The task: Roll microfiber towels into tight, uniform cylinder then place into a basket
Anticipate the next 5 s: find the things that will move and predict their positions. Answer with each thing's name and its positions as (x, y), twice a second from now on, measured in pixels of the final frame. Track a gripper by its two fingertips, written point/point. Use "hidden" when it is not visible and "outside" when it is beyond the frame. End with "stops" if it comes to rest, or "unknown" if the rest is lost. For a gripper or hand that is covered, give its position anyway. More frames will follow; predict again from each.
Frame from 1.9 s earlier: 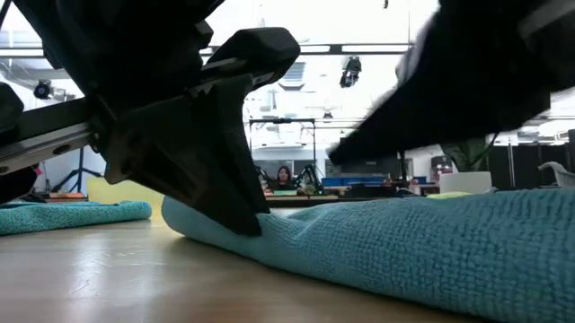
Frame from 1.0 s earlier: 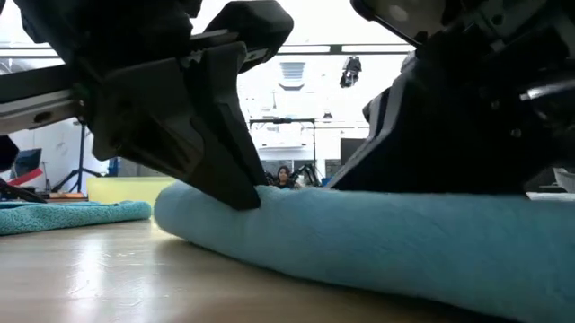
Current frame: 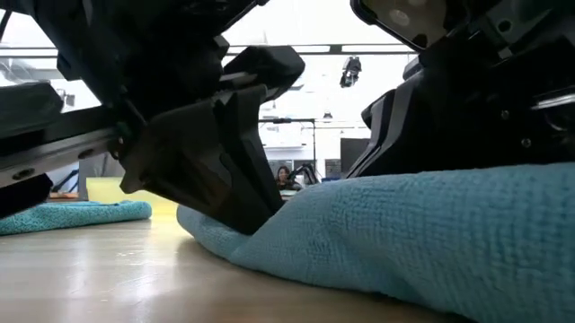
light blue microfiber towel: (395, 235) (400, 230) (407, 236) (413, 242) (413, 246) (413, 250) (413, 251) (413, 251) (414, 252) stops
robot's left gripper: (290, 219)/(290, 220) (290, 222)/(289, 222) (289, 223)/(289, 224) (300, 209)/(300, 209) (303, 200)/(303, 201) (295, 211)/(281, 227) (313, 166)/(293, 197) (308, 166)/(286, 198) (266, 169)/(237, 204) (275, 184)/(256, 212) (292, 199)/(273, 225)
robot's right gripper: (313, 234)/(313, 234) (334, 159)/(334, 158) (347, 175)/(346, 174) (353, 228)/(352, 227) (361, 240)/(361, 240) (369, 252)/(369, 251) (369, 255)/(369, 255) (370, 259)/(370, 258) (371, 260)/(370, 259) (369, 259)/(369, 259) (365, 257)/(365, 256)

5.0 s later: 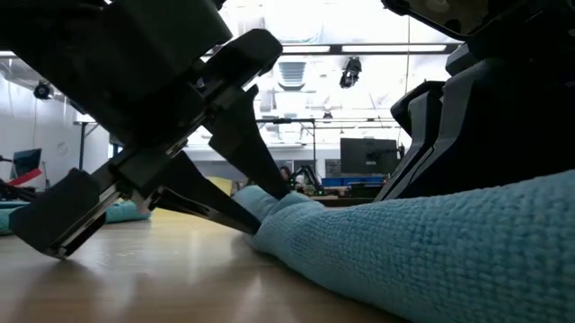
light blue microfiber towel: (418, 253) (418, 251) (418, 240) (414, 246) (408, 254) (404, 261) (402, 266) (397, 262) (403, 260) (411, 260) (418, 267)
robot's left gripper: (292, 199)/(273, 225) (278, 221)/(277, 222) (255, 228)/(254, 228) (260, 223)/(260, 223) (255, 225)/(255, 225) (247, 199)/(222, 227) (248, 180)/(222, 212) (253, 158)/(222, 197) (271, 173)/(243, 213) (321, 173)/(291, 228) (337, 149)/(310, 205)
robot's right gripper: (365, 257)/(365, 256) (363, 251)/(362, 250) (328, 137)/(328, 137) (264, 189)/(264, 188) (289, 249)/(289, 248) (322, 258)/(322, 257) (306, 261)/(306, 260) (333, 172)/(332, 172) (337, 175)/(337, 176) (329, 184)/(329, 184) (330, 233)/(329, 233)

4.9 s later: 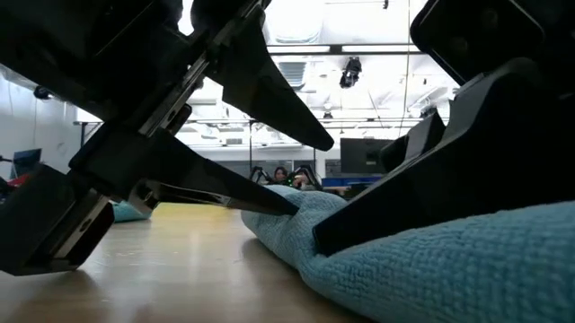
light blue microfiber towel: (418, 267) (418, 267) (421, 265) (428, 257) (430, 253) (433, 252) (435, 252) (432, 250) (435, 246) (432, 241) (428, 237)
robot's left gripper: (333, 153)/(306, 209) (327, 141)/(299, 202) (343, 192)/(312, 249) (325, 236)/(315, 251) (318, 246)/(317, 247) (319, 246)/(318, 247) (338, 215)/(337, 216) (287, 175)/(270, 204) (274, 228)/(240, 267) (320, 185)/(297, 220) (330, 193)/(309, 227)
robot's right gripper: (330, 234)/(329, 234) (329, 228)/(328, 228) (327, 222)/(326, 222) (319, 170)/(318, 170) (399, 116)/(398, 116) (398, 231)/(397, 230) (388, 250)/(388, 249) (372, 270)/(372, 269) (337, 237)/(336, 236) (308, 263)/(308, 263) (302, 259)/(302, 258)

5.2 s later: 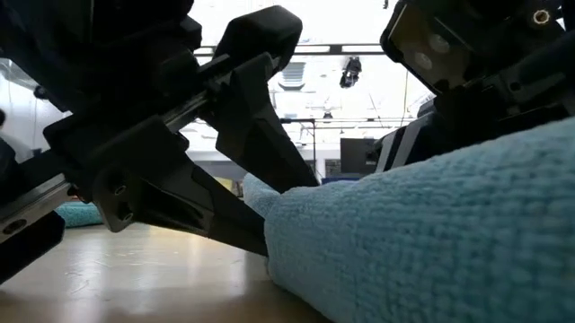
light blue microfiber towel: (427, 235) (439, 230) (451, 225) (456, 224) (458, 225) (458, 226) (458, 226) (451, 244) (445, 262) (444, 262) (442, 258)
robot's left gripper: (337, 215)/(316, 250) (349, 208)/(332, 240) (355, 212)/(339, 242) (353, 215)/(336, 245) (353, 215)/(337, 245) (353, 215)/(336, 245) (352, 216)/(335, 246) (351, 217)/(334, 247) (331, 197)/(315, 226) (300, 217)/(271, 254) (363, 194)/(340, 235)
robot's right gripper: (299, 254)/(299, 253) (333, 187)/(333, 187) (352, 215)/(348, 212) (399, 85)/(387, 94) outside outside (567, 186)/(552, 186) (550, 273)/(534, 267) (554, 321)/(540, 316) outside (494, 321)/(485, 317)

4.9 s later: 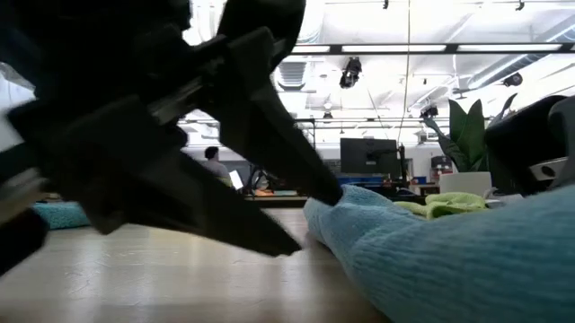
light blue microfiber towel: (440, 260) (449, 248) (454, 246) (454, 220) (440, 226) (439, 228) (430, 201) (422, 175) (422, 175) (429, 179) (451, 178)
robot's left gripper: (347, 191)/(320, 231) (363, 220)/(344, 260) (383, 214)/(364, 256) (394, 212)/(376, 254) (401, 217)/(382, 260) (414, 230)/(401, 260) outside outside outside outside outside
robot's right gripper: outside (473, 303)/(465, 298) (460, 292)/(453, 288) (439, 231)/(431, 228) (440, 242)/(432, 238) (442, 251)/(434, 247) (458, 253)/(448, 249) (536, 113)/(523, 117) outside outside (535, 290)/(532, 287)

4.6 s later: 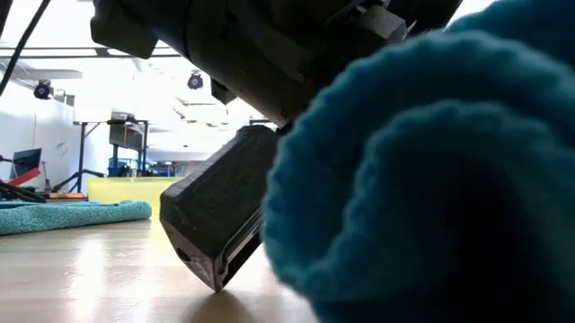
light blue microfiber towel: (431, 179) (455, 178) (480, 176) (493, 175) (469, 172) (429, 165) (463, 163) (487, 164) (384, 204) (291, 214) (261, 190)
robot's left gripper: outside outside outside outside outside outside outside outside (397, 226)/(396, 229) (259, 73)/(258, 75) (180, 17)/(179, 17)
robot's right gripper: outside (527, 283)/(524, 280) (560, 194)/(554, 191) (564, 176)/(507, 149) outside/(452, 171) (501, 250)/(403, 176) (493, 283)/(409, 200) (536, 310)/(466, 251) (511, 287)/(508, 284) (440, 218)/(440, 217) (318, 176)/(318, 176)

